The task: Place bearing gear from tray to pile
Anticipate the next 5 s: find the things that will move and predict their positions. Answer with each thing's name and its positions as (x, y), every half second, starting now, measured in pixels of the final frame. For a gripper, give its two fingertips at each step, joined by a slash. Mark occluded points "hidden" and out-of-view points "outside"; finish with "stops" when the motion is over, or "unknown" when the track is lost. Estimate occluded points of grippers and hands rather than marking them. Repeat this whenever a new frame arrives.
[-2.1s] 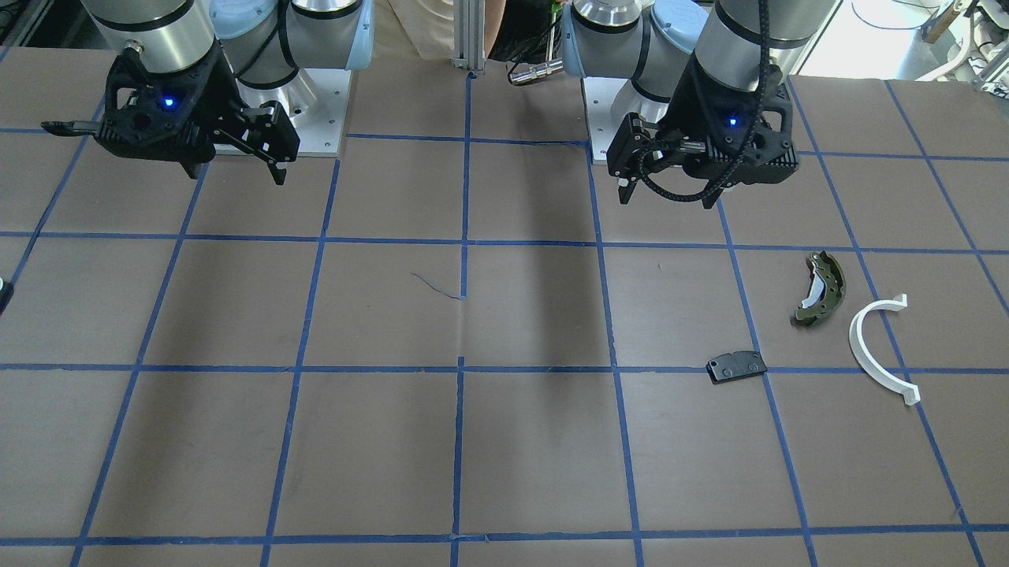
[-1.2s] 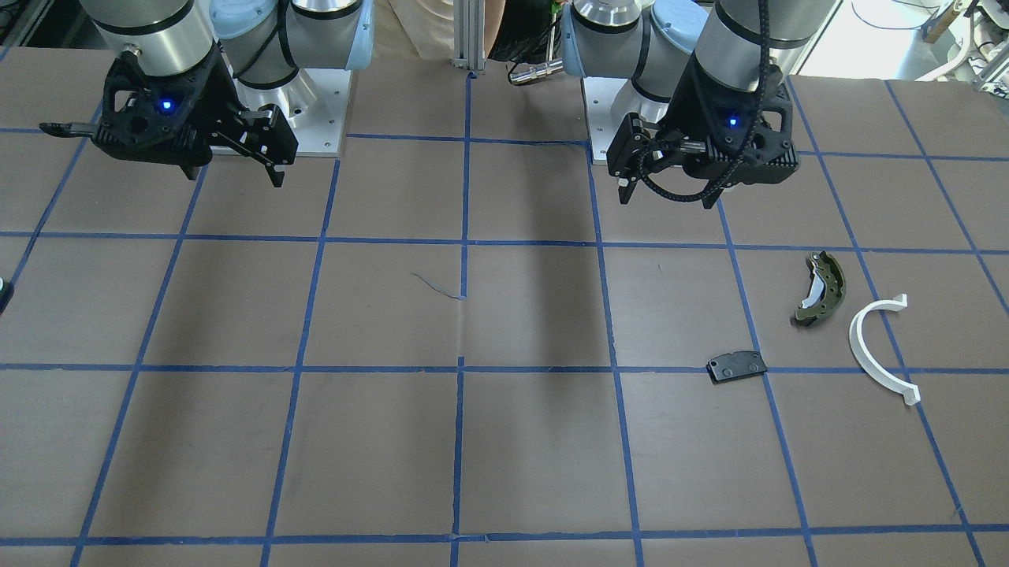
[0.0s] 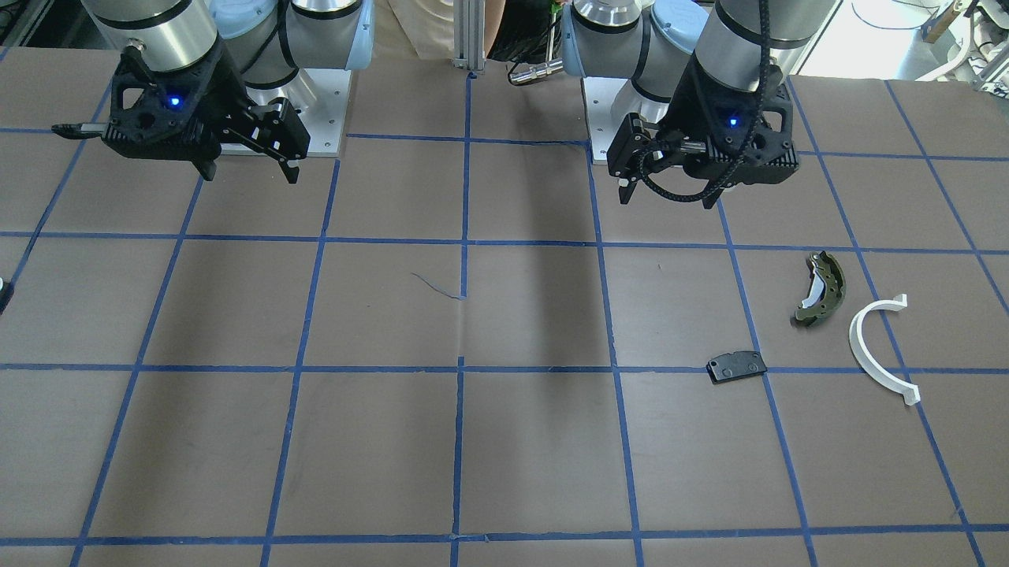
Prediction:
robot's right gripper: (292, 179)/(216, 176) (290, 181)/(215, 177) (275, 186)/(199, 179) (134, 209)/(61, 184) (3, 242)/outside outside outside outside outside outside outside

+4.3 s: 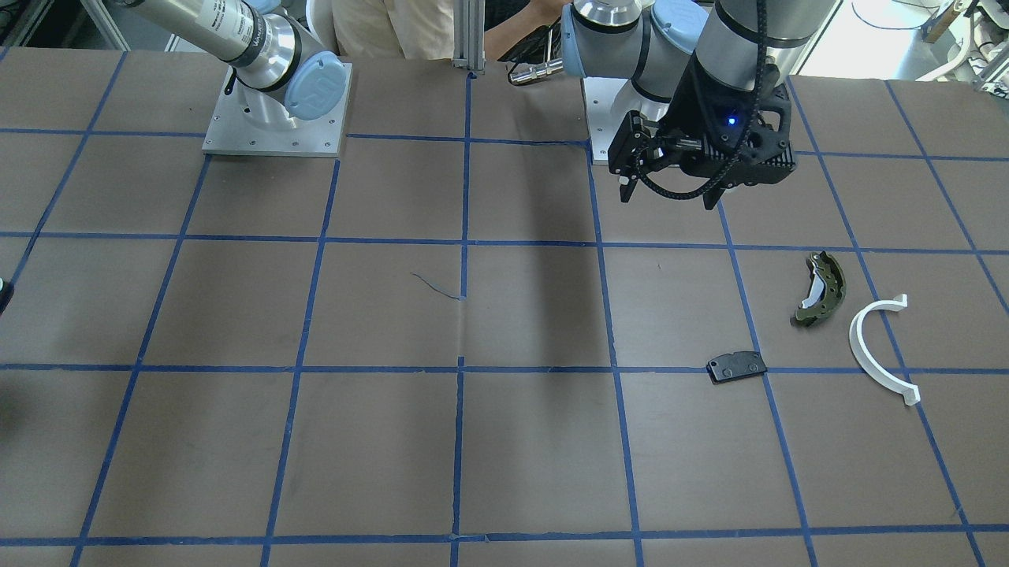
robot's right gripper: outside outside outside outside outside outside outside outside (47, 399)/(30, 394) (230, 393)/(213, 390) (373, 358)/(356, 355)

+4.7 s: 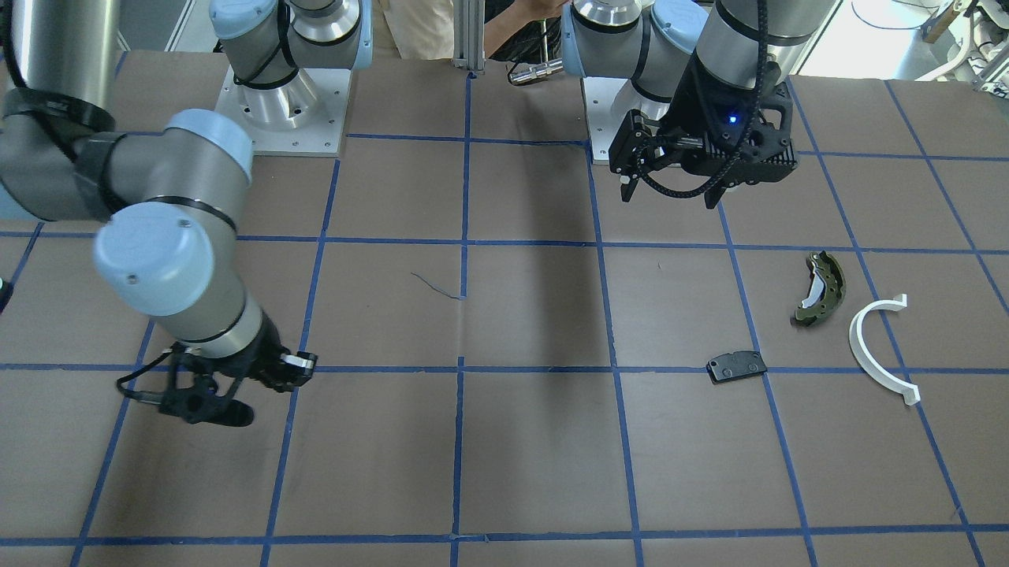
robot's left gripper: (703, 204)/(627, 198) (703, 205)/(627, 198) (704, 204)/(628, 197) (703, 205)/(627, 198) (700, 205)/(625, 199) (667, 213)/(595, 210) (578, 261)/(514, 260) (524, 294)/(467, 290) (504, 309)/(451, 306) (501, 317)/(449, 314) (487, 320)/(461, 319)
robot's right gripper: (288, 384)/(271, 381) (397, 344)/(381, 342) (461, 318)/(447, 315) (472, 313)/(458, 311) (483, 313)/(461, 311) (475, 326)/(424, 322) (351, 344)/(292, 332) (196, 345)/(134, 335) (70, 315)/(5, 307) (17, 295)/outside outside

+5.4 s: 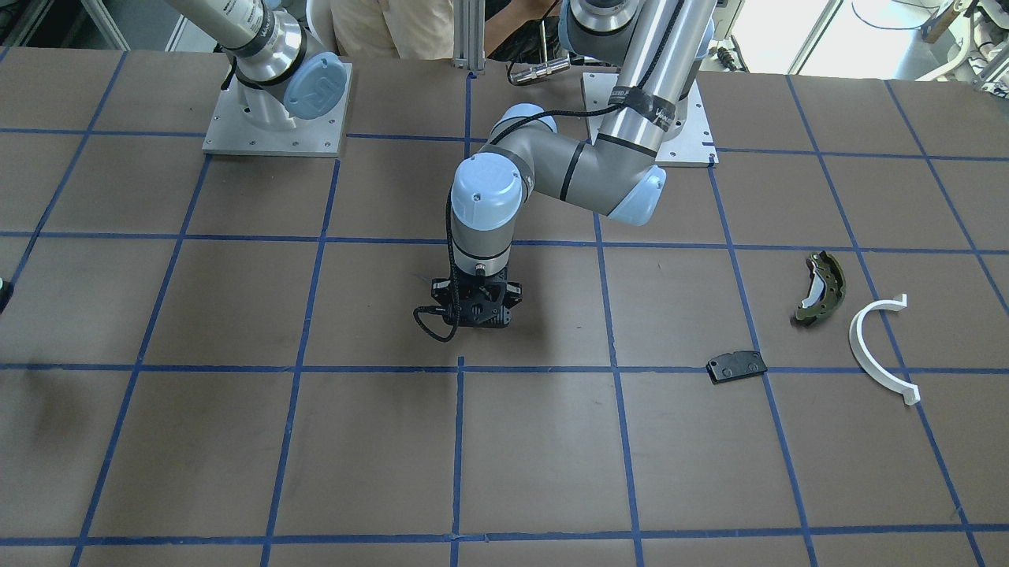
robot's left gripper: (481, 320)/(467, 319) (555, 325)/(541, 327) (659, 312)/(644, 314) (741, 299)/(727, 299) (764, 307)/(750, 308) (775, 309)/(762, 310) (782, 308)/(755, 311) (800, 304)/(747, 311) (789, 286)/(726, 292) (741, 246)/(665, 244) (713, 225)/(637, 222)
robot's right gripper: outside outside outside outside outside outside outside (40, 334)/(21, 335) (161, 313)/(143, 312) (298, 296)/(281, 294) (421, 296)/(406, 294)

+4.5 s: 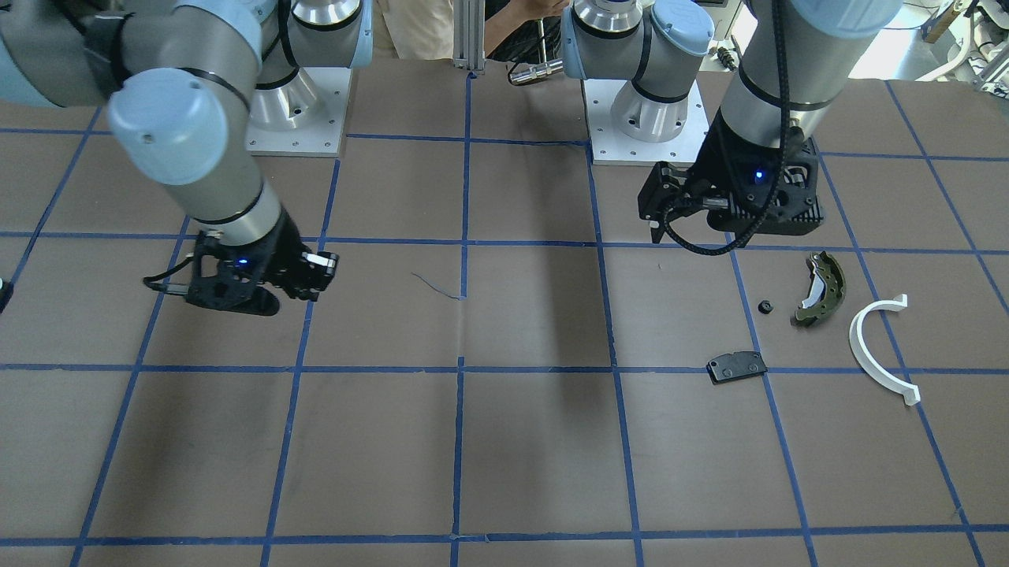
robot's left gripper: (737, 244)/(661, 241) (712, 225)/(637, 222) (711, 229)/(636, 227) (711, 233)/(636, 230) (701, 237)/(628, 235) (641, 274)/(577, 274) (574, 298)/(518, 297) (547, 314)/(494, 312) (540, 322)/(489, 321) (522, 327)/(504, 327) (520, 327)/(508, 327)
robot's right gripper: (307, 295)/(291, 294) (427, 297)/(412, 295) (490, 307)/(476, 305) (507, 312)/(493, 310) (524, 315)/(470, 310) (442, 317)/(381, 315) (327, 288)/(259, 291) (290, 224)/(218, 225) (288, 215)/(217, 215) (280, 209)/(207, 208) (285, 206)/(212, 206)

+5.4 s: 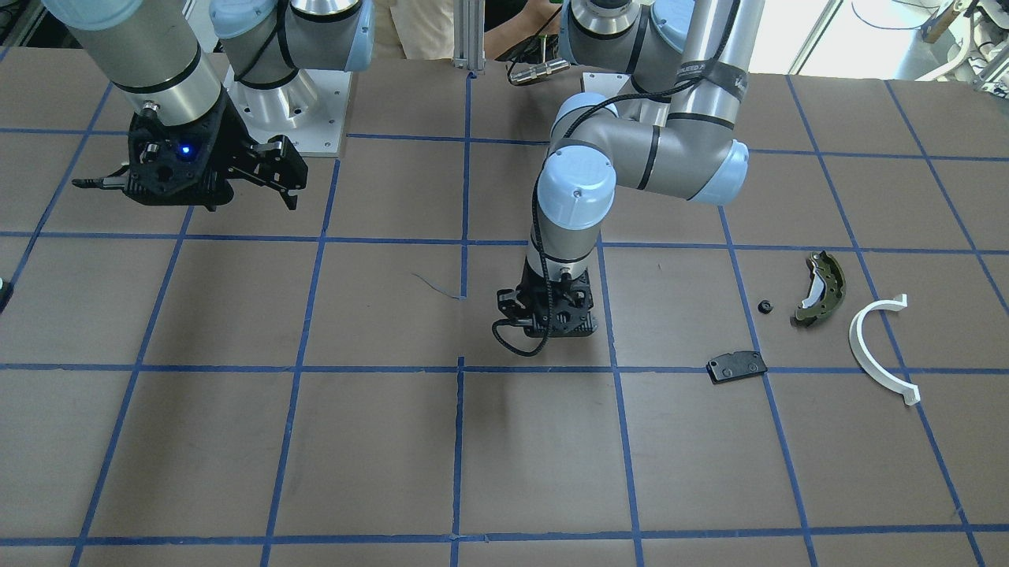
robot's left gripper: (542, 331)/(529, 332) (620, 346)/(607, 347) (710, 355)/(697, 355) (741, 325)/(728, 325) (763, 319)/(751, 318) (764, 317)/(744, 315) (790, 317)/(737, 314) (790, 307)/(728, 303) (749, 264)/(677, 262) (722, 235)/(647, 229) (718, 217)/(642, 210)

